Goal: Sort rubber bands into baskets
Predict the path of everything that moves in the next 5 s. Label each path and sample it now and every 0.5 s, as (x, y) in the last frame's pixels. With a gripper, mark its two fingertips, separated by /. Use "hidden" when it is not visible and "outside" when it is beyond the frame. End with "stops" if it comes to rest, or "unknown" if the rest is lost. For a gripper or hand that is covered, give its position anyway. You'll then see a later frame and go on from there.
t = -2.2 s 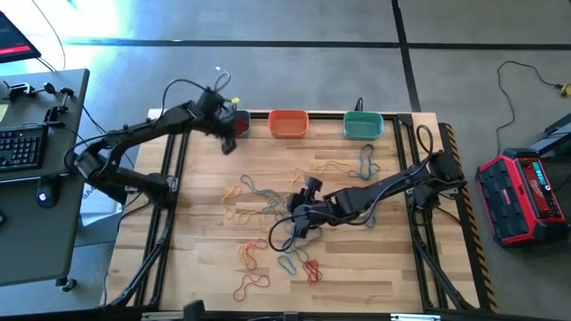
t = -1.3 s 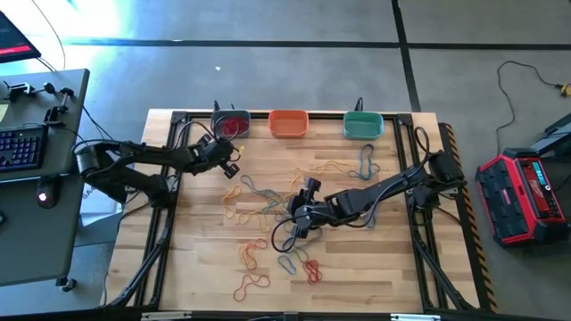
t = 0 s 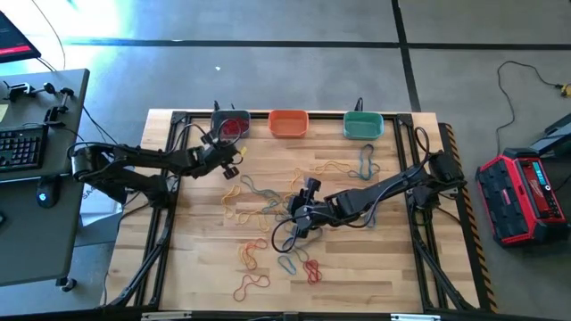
robot's left gripper: (230, 146)/(232, 150) (227, 142)/(231, 148) (230, 140)/(231, 141) (237, 121)/(237, 121) (233, 120)/(236, 123) (241, 123)/(245, 128) (253, 155)/(255, 161) (254, 184)/(254, 192) stops
robot's right gripper: (288, 208)/(291, 198) (288, 208)/(291, 198) (288, 208)/(291, 198) (288, 208)/(291, 198) (287, 207)/(291, 197) (288, 206)/(289, 202) (299, 237)/(299, 237) (311, 266)/(312, 259) (311, 266)/(313, 259) (310, 263)/(310, 262) (315, 259)/(315, 258)

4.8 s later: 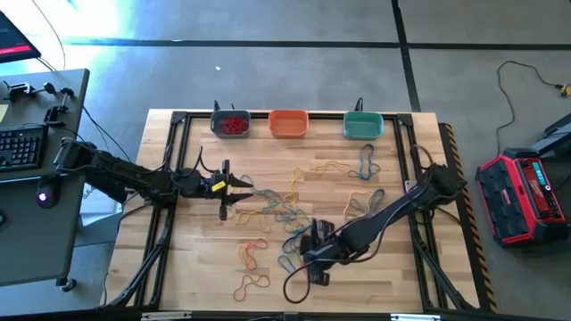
red rubber band: hidden (310, 267) (307, 264) (307, 259) stops
robot's left gripper: (254, 187)/(254, 195) (254, 188)/(253, 195) (253, 187)/(253, 195) (253, 188)/(253, 195) (253, 189)/(253, 196) (256, 185)/(256, 193) (269, 179)/(272, 191) (272, 184)/(272, 185) (253, 140)/(253, 140) (229, 112)/(229, 112) (226, 116)/(226, 116)
robot's right gripper: (309, 255)/(309, 254) (326, 266)/(327, 258) (326, 261)/(326, 260) (322, 249)/(322, 249) (311, 216)/(311, 216) (287, 187)/(287, 187) (268, 181)/(268, 181) (270, 182)/(270, 180) (274, 166)/(275, 158) (265, 156)/(265, 156) (262, 170)/(262, 170)

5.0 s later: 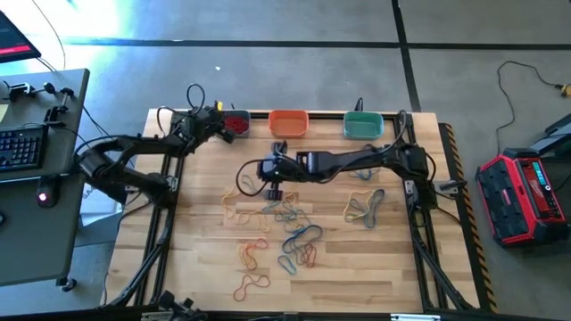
red rubber band: (307, 255) (307, 255) (307, 255) (307, 255) (307, 255) (306, 255) (303, 253) (292, 228) (277, 192) (273, 183) (276, 183)
robot's left gripper: (226, 116)/(226, 116) (224, 114)/(229, 117) (242, 125)/(245, 130) (255, 150)/(257, 156) (256, 146)/(258, 152) (256, 146)/(258, 152) (257, 148)/(259, 154) (262, 162)/(263, 168) (273, 175)/(274, 185) (281, 177)/(282, 187) (277, 173)/(277, 173)
robot's right gripper: (262, 170)/(262, 170) (269, 169)/(269, 169) (291, 195)/(291, 194) (315, 246)/(315, 239) (313, 250)/(314, 243) (312, 248)/(312, 244) (311, 242)/(311, 242) (292, 202)/(292, 202) (277, 178)/(277, 178) (278, 175)/(278, 175) (281, 180)/(281, 176)

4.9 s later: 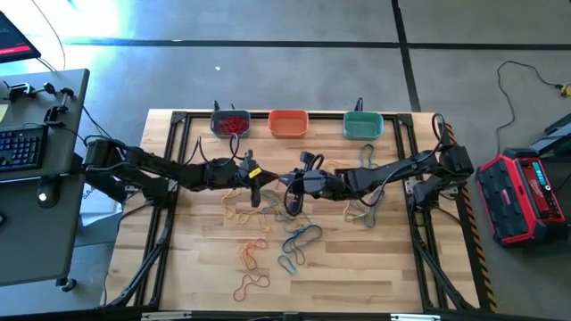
red rubber band: (276, 183) hidden hidden (225, 128) (229, 127) stops
robot's left gripper: (279, 176)/(279, 176) (252, 139)/(252, 139) (229, 114)/(229, 114) (226, 105)/(226, 105) (230, 112)/(231, 113) (233, 115)/(237, 119) (255, 167)/(255, 172) (250, 222)/(249, 226) (256, 228)/(257, 234) (253, 234)/(254, 240) (259, 240)/(259, 246)

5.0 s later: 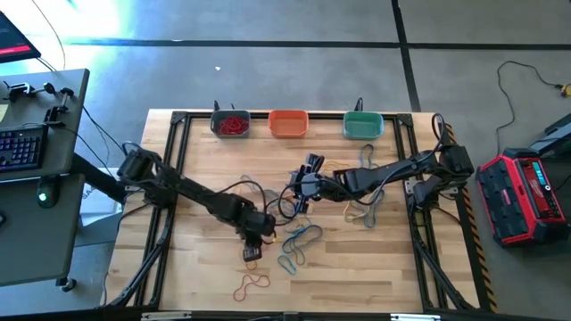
red rubber band: (254, 252) (255, 252) (255, 246) (249, 214) (242, 182) (234, 150) (228, 124) (231, 124) (232, 126) hidden (233, 124)
robot's left gripper: (259, 240)/(259, 246) (255, 239)/(256, 245) (254, 240)/(254, 240) (248, 221)/(248, 221) (234, 169)/(234, 169) (222, 116)/(222, 116) (226, 100)/(226, 100) (230, 112)/(230, 112) (230, 117)/(233, 121) (251, 145)/(252, 145) (242, 222)/(242, 222)
robot's right gripper: (286, 183)/(289, 173) (287, 183)/(289, 173) (287, 181)/(290, 171) (288, 181)/(291, 171) (288, 181)/(292, 171) (288, 181)/(292, 171) (288, 181)/(292, 171) (288, 181)/(292, 171) (289, 184)/(292, 174) (289, 182)/(290, 178) (283, 191)/(283, 190)

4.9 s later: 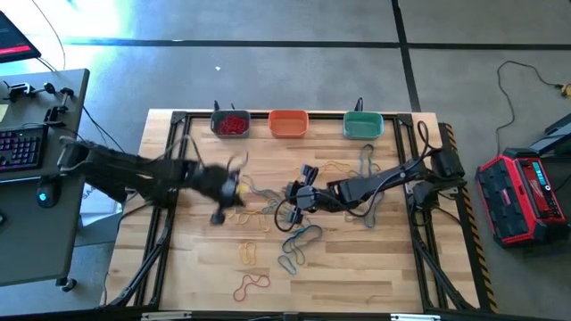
red rubber band: (251, 286) (251, 286) (251, 286) (251, 286) (250, 285) (243, 270) (231, 218) (224, 187) hidden hidden (220, 122)
robot's left gripper: (246, 206)/(246, 206) (235, 260)/(235, 262) (245, 271)/(244, 277) (247, 272)/(246, 278) (244, 274)/(244, 275) (236, 257)/(236, 257) (242, 212)/(242, 212) (229, 152)/(229, 152) (216, 121)/(216, 121) (214, 110)/(214, 110) (212, 105)/(212, 105)
robot's right gripper: (283, 190)/(283, 189) (283, 191)/(283, 191) (283, 191)/(283, 191) (283, 190)/(283, 190) (283, 186)/(283, 186) (283, 186)/(283, 186) (283, 187)/(283, 187) (283, 174)/(283, 174) (285, 165)/(285, 165) (285, 163)/(285, 163) (286, 160)/(286, 160)

